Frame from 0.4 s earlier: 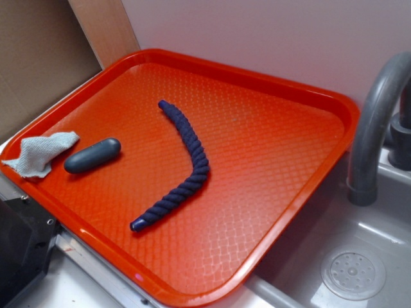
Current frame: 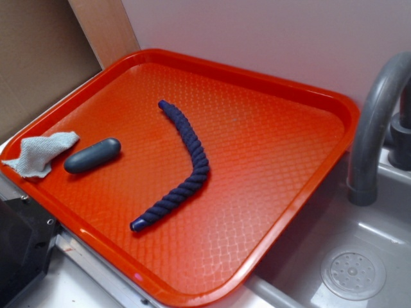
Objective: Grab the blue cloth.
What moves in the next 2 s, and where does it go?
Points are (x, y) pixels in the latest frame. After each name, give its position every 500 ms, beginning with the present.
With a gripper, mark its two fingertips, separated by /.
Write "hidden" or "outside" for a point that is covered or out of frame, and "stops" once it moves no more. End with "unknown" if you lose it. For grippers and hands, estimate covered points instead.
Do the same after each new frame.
black robot gripper: outside outside (0, 132)/(28, 112) (16, 149)/(40, 134) (23, 150)/(38, 141)

